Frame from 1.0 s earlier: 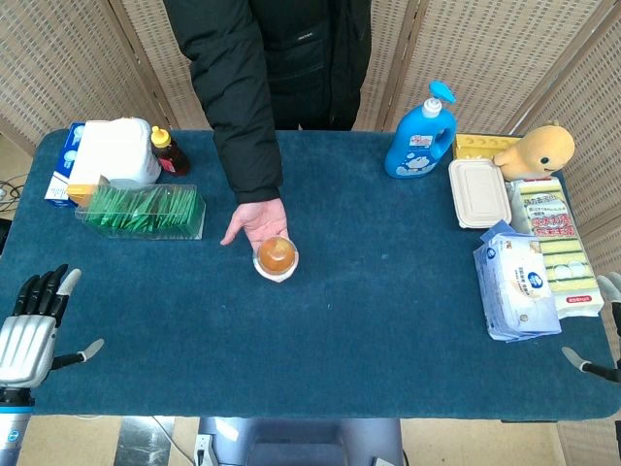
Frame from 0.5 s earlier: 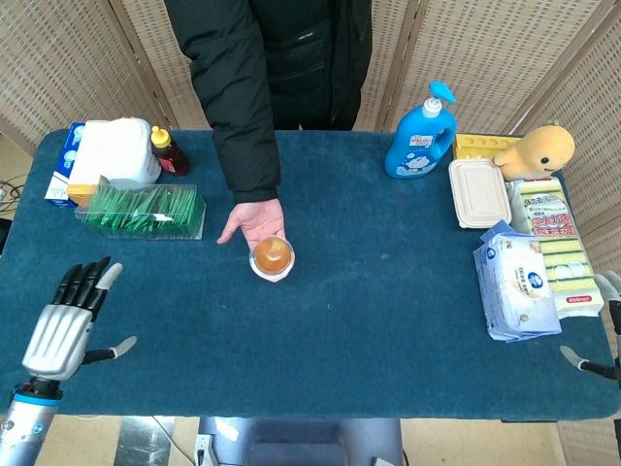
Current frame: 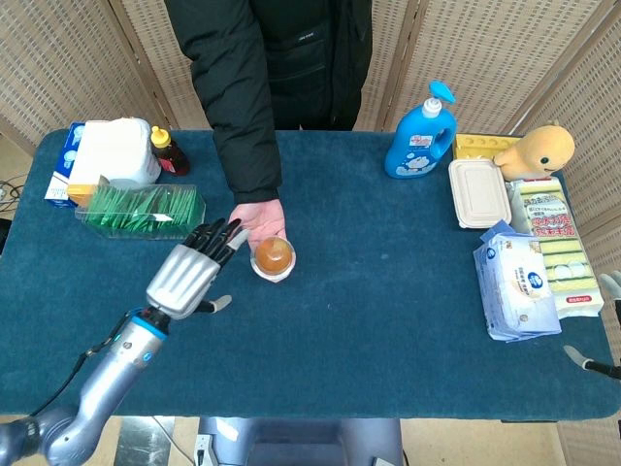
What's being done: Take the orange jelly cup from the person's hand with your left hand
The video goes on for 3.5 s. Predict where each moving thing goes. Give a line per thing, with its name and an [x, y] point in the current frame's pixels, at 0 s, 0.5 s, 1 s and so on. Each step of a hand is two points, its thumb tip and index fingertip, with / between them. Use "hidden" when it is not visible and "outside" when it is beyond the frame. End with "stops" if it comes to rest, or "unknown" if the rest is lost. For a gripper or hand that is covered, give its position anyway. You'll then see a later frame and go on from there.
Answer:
orange jelly cup: [273, 257] [274, 257] [273, 255] [274, 253] [273, 252] [261, 259] [223, 277] [236, 277]
left robot hand: [231, 297]/[249, 230] [267, 275]/[288, 215] [270, 272]/[289, 214] [271, 269]/[287, 218] [272, 269]/[282, 226] [260, 278]/[268, 231] [222, 295]/[231, 249] [230, 296]/[242, 241]
person's hand: [219, 242]/[268, 274] [218, 242]/[268, 273] [216, 239]/[267, 271] [215, 237]/[267, 268] [216, 237]/[268, 267] [218, 237]/[272, 267] [218, 235]/[275, 264] [216, 233]/[272, 261]

